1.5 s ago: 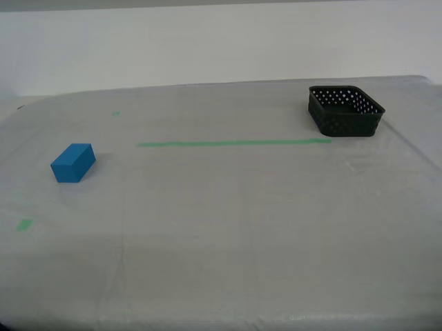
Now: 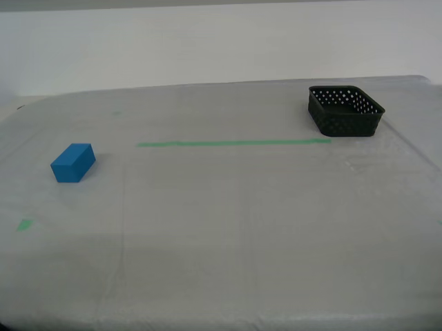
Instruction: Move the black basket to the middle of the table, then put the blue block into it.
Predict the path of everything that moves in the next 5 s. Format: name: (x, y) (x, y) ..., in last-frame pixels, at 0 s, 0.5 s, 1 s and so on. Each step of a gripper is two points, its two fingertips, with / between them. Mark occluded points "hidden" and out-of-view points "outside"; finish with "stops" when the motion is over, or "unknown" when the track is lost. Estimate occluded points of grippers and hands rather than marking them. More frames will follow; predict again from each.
right gripper: outside outside (385, 8)/(428, 11) (379, 22)/(420, 25) (371, 42)/(410, 44) (365, 59)/(402, 61) (359, 77)/(394, 80) (353, 96)/(385, 98) (350, 106)/(382, 109) (351, 110)/(382, 112) (351, 112)/(380, 114)

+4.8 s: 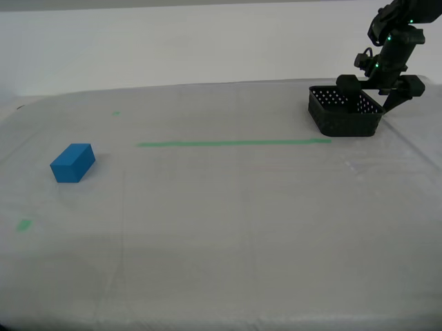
black perforated basket: (345, 112) (345, 112) (345, 112) (345, 112) (345, 111) (345, 111) (345, 105) (345, 85) (328, 72) (299, 76) (269, 80)
right gripper: (350, 112)/(381, 114) (351, 112)/(379, 113) (354, 112)/(376, 113) (358, 112)/(372, 112) (360, 111)/(368, 112) (361, 110)/(365, 110) (362, 103)/(365, 103) (362, 82)/(365, 83) (347, 68)/(350, 69) (321, 73)/(325, 73) (295, 77)/(299, 78)

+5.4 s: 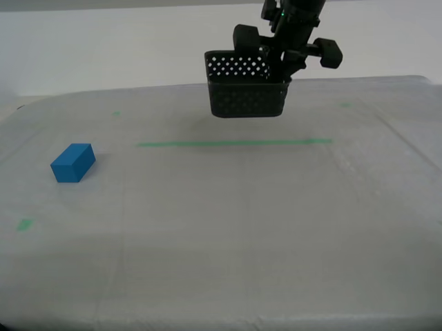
black perforated basket: (247, 83) (245, 104) (243, 118) (241, 119) (242, 120) (241, 121) (239, 131) (240, 136) (241, 141) stops
right gripper: (276, 81)/(280, 81) (274, 103)/(278, 103) (272, 117)/(276, 118) (270, 119)/(274, 120) (270, 120)/(274, 121) (269, 121)/(273, 122) (266, 121)/(276, 122) (260, 124)/(279, 126) (255, 126)/(282, 130) (257, 98)/(288, 102) (290, 61)/(327, 63)

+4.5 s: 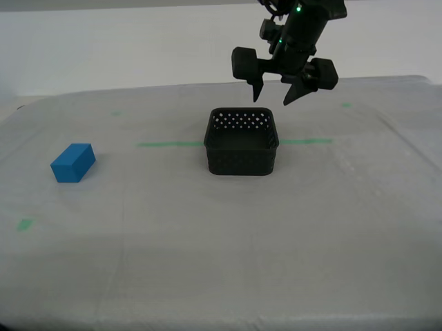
right gripper: (255, 101)/(285, 105) (286, 63)/(322, 65) (356, 51)/(398, 55) (401, 55)/(441, 59) (416, 54)/(441, 58) (421, 50)/(441, 54) (421, 55)/(441, 59) (433, 55)/(441, 57) stops

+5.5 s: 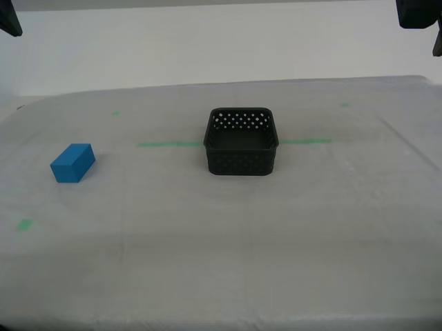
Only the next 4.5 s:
left gripper: (15, 36)/(21, 34) (27, 48)/(32, 46) (27, 55)/(41, 54) (12, 58)/(48, 55) (5, 65)/(55, 62) (9, 77)/(60, 75) (17, 97)/(66, 95) (27, 120)/(73, 118) (44, 144)/(86, 142) (55, 163)/(94, 161)

